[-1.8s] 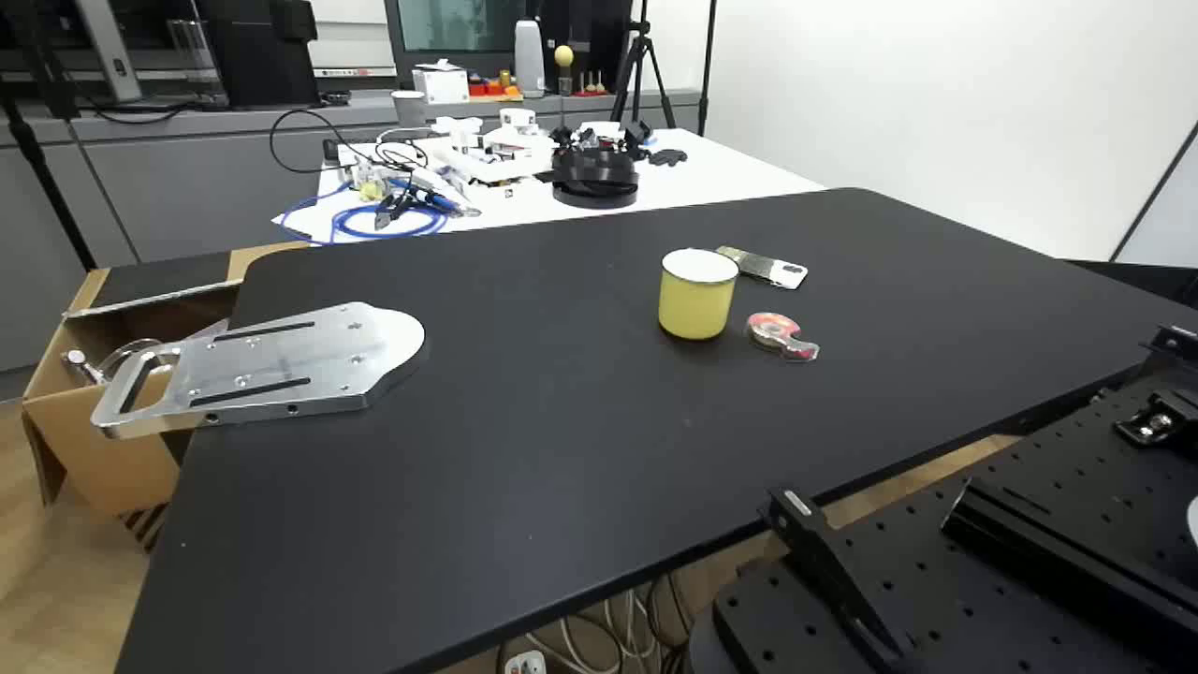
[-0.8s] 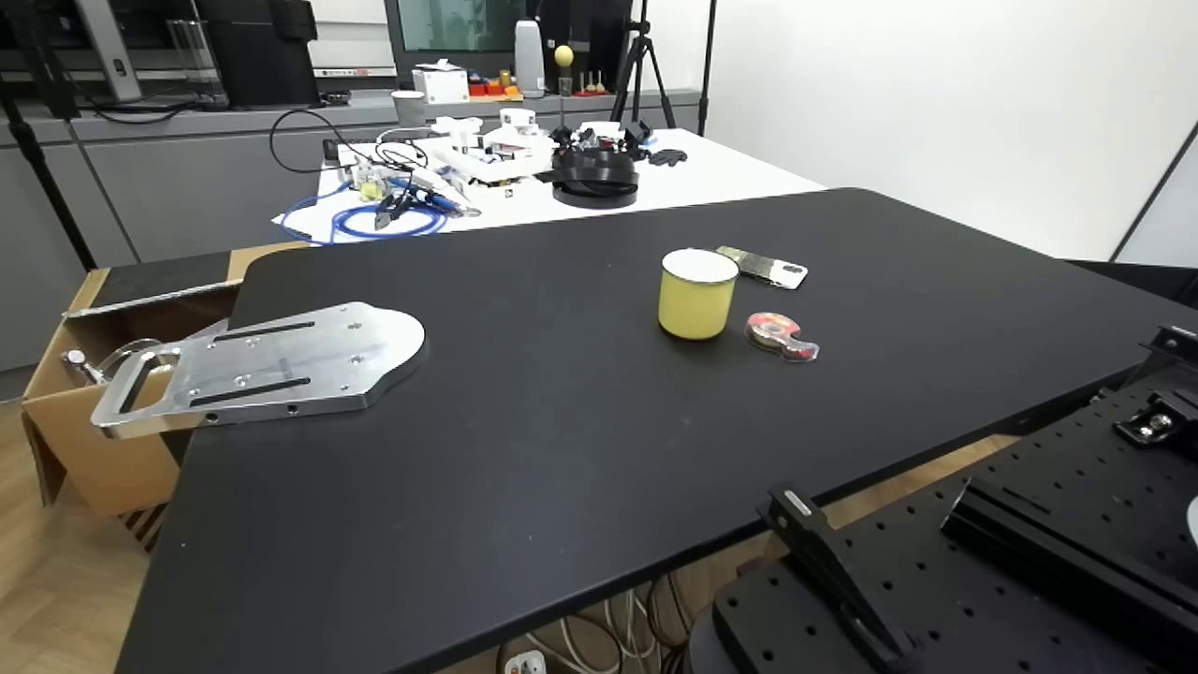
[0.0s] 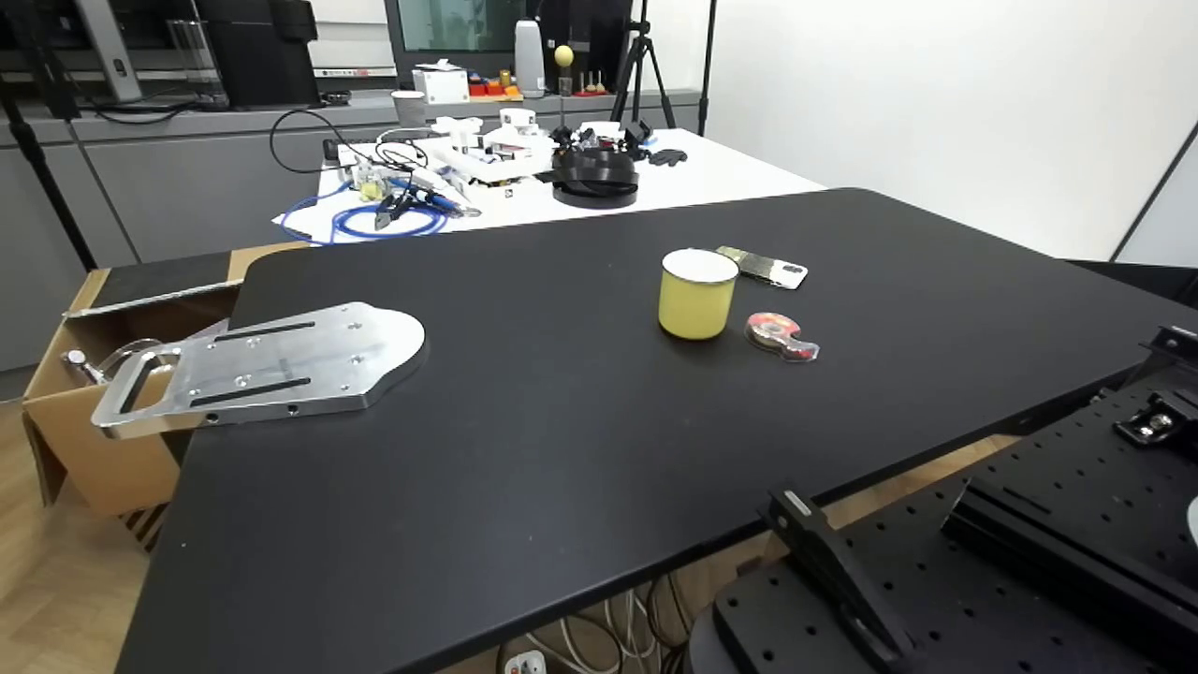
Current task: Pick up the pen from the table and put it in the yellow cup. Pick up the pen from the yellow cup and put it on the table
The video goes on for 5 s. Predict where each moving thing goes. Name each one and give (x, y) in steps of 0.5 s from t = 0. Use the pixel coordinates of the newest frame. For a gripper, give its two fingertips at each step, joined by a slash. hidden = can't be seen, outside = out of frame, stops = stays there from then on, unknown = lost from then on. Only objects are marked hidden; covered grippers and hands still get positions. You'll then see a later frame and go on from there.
gripper: outside outside (763, 64)/(704, 60) (753, 82)/(696, 78) (753, 82)/(695, 78) (746, 80)/(688, 73) (727, 88)/(671, 78) (729, 131)/(675, 125) (740, 179)/(687, 177) (740, 213)/(688, 212) (727, 237)/(675, 238)

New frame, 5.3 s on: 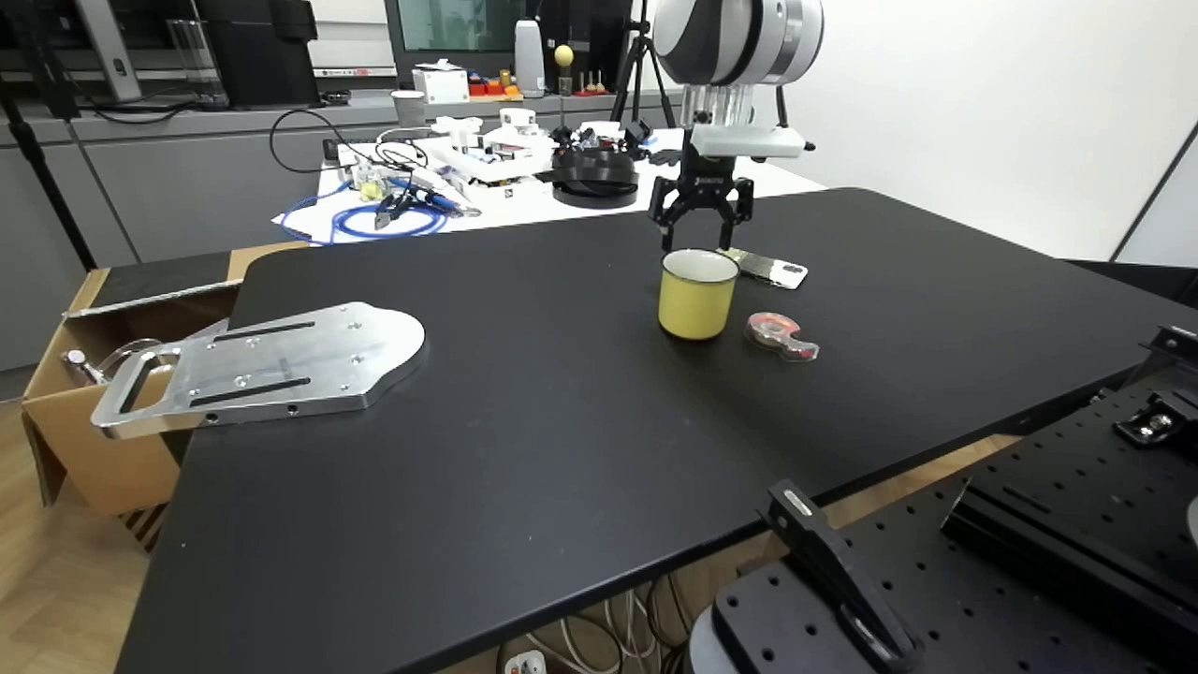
black and silver pen: hidden hidden hidden hidden hidden (709, 200) (715, 137) (743, 139) (750, 163) (741, 176) (730, 191)
gripper: (721, 249)/(668, 250) (732, 261)/(680, 261) (731, 271)/(688, 270) (717, 276)/(701, 276) (712, 270)/(705, 269) (701, 205)/(693, 205) (718, 142)/(709, 141) (760, 136)/(751, 135) (764, 162)/(754, 162) (758, 164)/(747, 163) (746, 182)/(735, 181)

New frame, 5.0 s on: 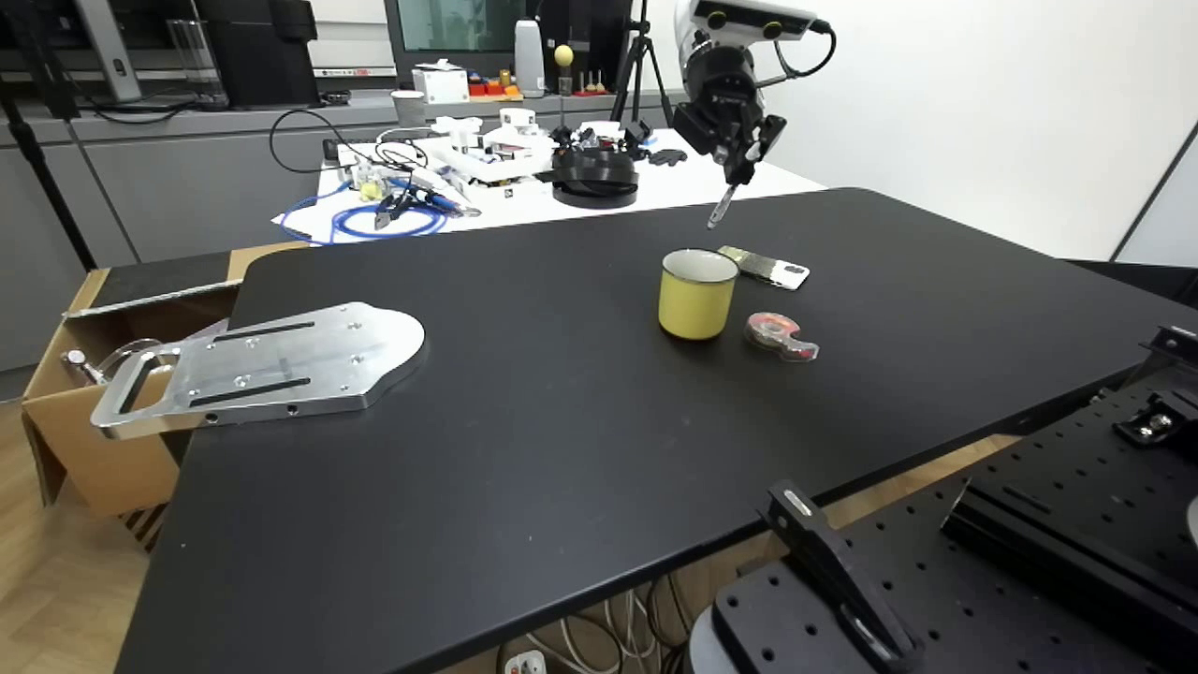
black and silver pen: (730, 191) (723, 214) (719, 232) (713, 259) (706, 290) stops
gripper: (746, 182)/(735, 181) (737, 206)/(727, 205) (735, 224)/(725, 223) (740, 232)/(702, 226) (739, 216)/(671, 203) (752, 216)/(690, 208) (765, 219)/(704, 212) (772, 226)/(710, 218) (776, 227)/(714, 219) (777, 227)/(715, 219) (773, 241)/(711, 234)

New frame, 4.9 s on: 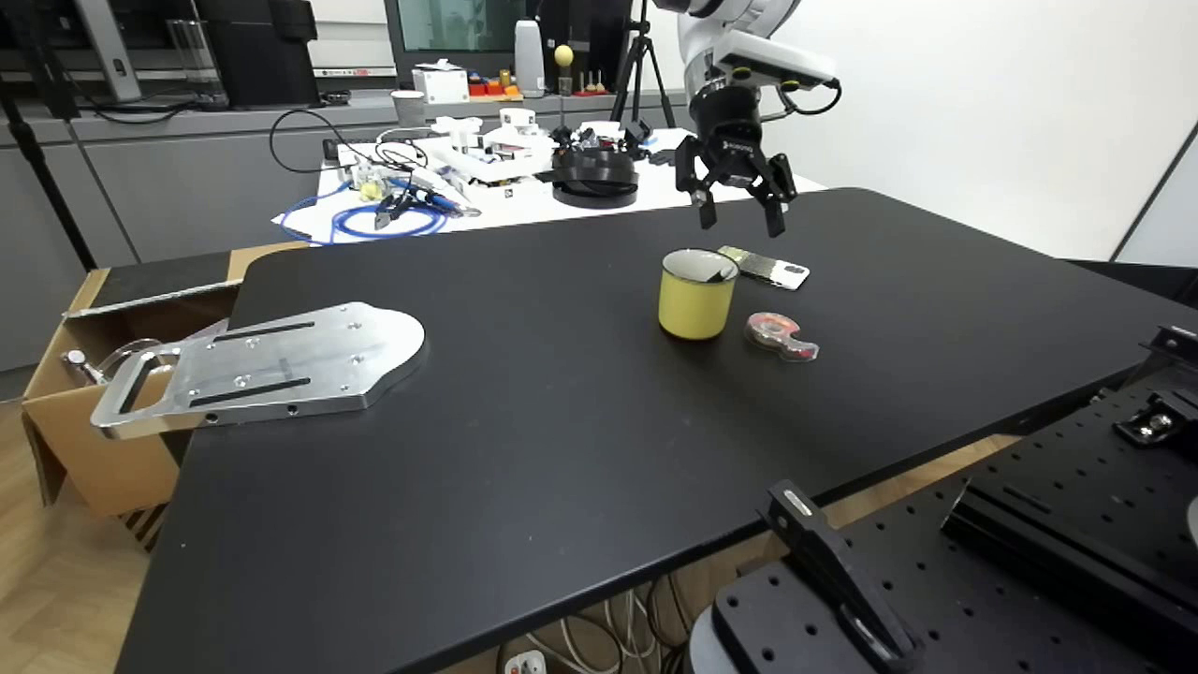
black and silver pen: (706, 290) (706, 290) (706, 290) (704, 290) (706, 285) (704, 251) (695, 226) (669, 242) (619, 300) (597, 321) (595, 323)
gripper: (774, 236)/(712, 228) (769, 254)/(707, 247) (754, 270)/(712, 266) (739, 282)/(729, 281) (740, 275)/(732, 275) (737, 241)/(728, 240) (736, 194)/(727, 192) (701, 238)/(693, 238) (641, 319)/(635, 321) (627, 339)/(619, 342) (633, 327)/(600, 338)

